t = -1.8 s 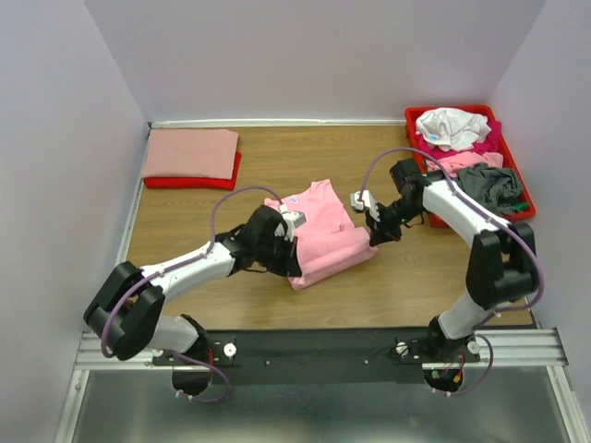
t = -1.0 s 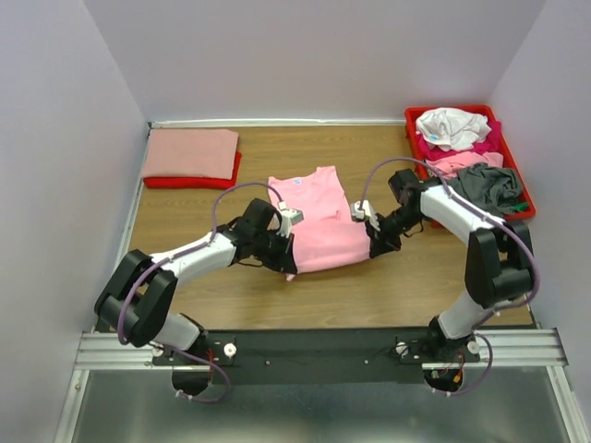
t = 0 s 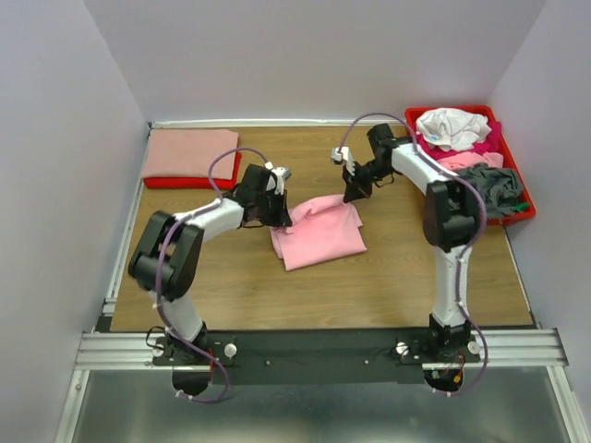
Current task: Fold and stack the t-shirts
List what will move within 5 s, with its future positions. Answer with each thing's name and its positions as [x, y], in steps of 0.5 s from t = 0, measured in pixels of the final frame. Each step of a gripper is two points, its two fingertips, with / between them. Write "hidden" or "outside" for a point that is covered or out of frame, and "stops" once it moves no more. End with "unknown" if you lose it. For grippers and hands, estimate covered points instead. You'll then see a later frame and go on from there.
pink t-shirt: [319, 233] [318, 231] [324, 238] [326, 243] [325, 246] [319, 238] [313, 229] stops
robot's left gripper: [291, 224]/[291, 224] [292, 223]/[292, 223] [294, 221]/[294, 221] [301, 284]/[301, 284] [294, 240]/[294, 240] [287, 207]/[287, 207] [280, 206]/[283, 207] [242, 161]/[265, 165] [257, 219]/[267, 221] [302, 238]/[318, 250] [332, 235]/[346, 254]
robot's right gripper: [343, 200]/[343, 200] [341, 203]/[341, 203] [362, 210]/[362, 210] [382, 257]/[382, 257] [372, 240]/[372, 240] [354, 215]/[354, 215] [350, 211]/[353, 206] [348, 184]/[362, 173] [352, 213]/[356, 211] [359, 223]/[364, 220] [360, 234]/[367, 230]

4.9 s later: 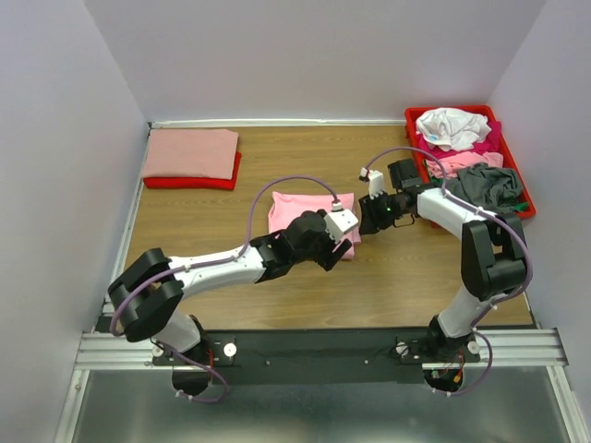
robot's left gripper: [329, 235]/[343, 253] [330, 239]/[340, 259] [333, 246]/[336, 251] [335, 248]/[335, 248] [334, 244]/[339, 253] [342, 245]/[347, 255] [349, 253]/[349, 254] [352, 246]/[352, 246] [356, 247]/[356, 247] [348, 253]/[357, 269] [280, 216]/[305, 229]
robot's right gripper: [360, 232]/[367, 228] [359, 240]/[366, 235] [356, 242]/[362, 239] [355, 243]/[355, 243] [353, 245]/[353, 245] [354, 247]/[354, 247] [355, 251]/[355, 251] [354, 253]/[354, 253] [355, 262]/[358, 261] [371, 234]/[378, 231] [362, 217]/[373, 215]

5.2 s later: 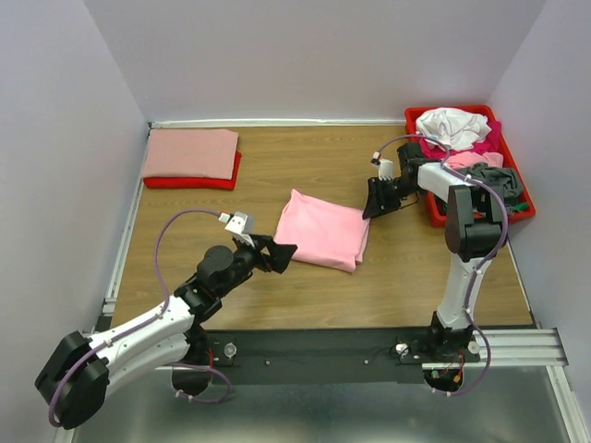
pink t-shirt: [322, 231] [326, 226] [326, 226] [326, 226] [326, 226] [326, 226] [326, 226] [327, 225] [345, 231] [308, 205] [273, 184]
robot's left gripper: [273, 236]/[296, 244] [290, 235]/[305, 240] [314, 200]/[317, 200] [312, 207]/[313, 207] [306, 208]/[308, 208] [288, 169]/[305, 175] [267, 227]/[287, 227] [290, 216]/[309, 217] [314, 225]/[314, 225] [289, 194]/[289, 194] [252, 167]/[252, 167]
robot's right gripper: [363, 218]/[369, 217] [361, 203]/[361, 203] [361, 199]/[362, 198] [356, 246]/[356, 246] [362, 255]/[362, 255] [369, 224]/[372, 219] [366, 228]/[381, 210] [365, 234]/[379, 215] [366, 233]/[380, 214] stops

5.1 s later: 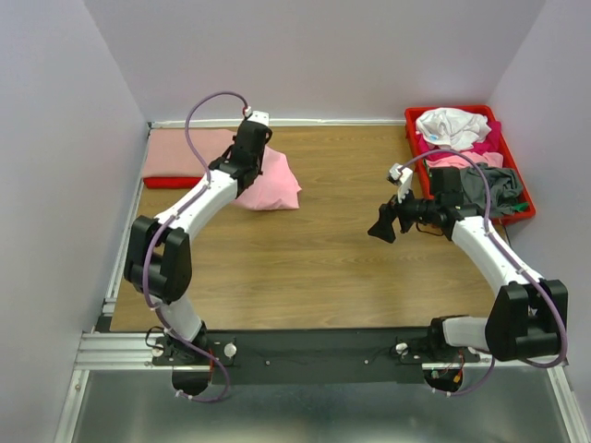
pink t-shirt: [267, 180] [250, 169] [233, 160] [221, 151] [216, 145] [210, 142] [206, 145] [204, 149] [199, 154] [193, 154] [192, 154]
robot's left gripper: [246, 161]/[246, 161] [228, 142]/[228, 142] [215, 131]/[215, 131] [210, 121]/[210, 121] [208, 118]/[208, 118] [201, 113]/[201, 113] [194, 112]/[194, 112] [187, 118]/[187, 118] [177, 123]/[188, 125] [128, 107]/[157, 102] [159, 142]/[186, 139]

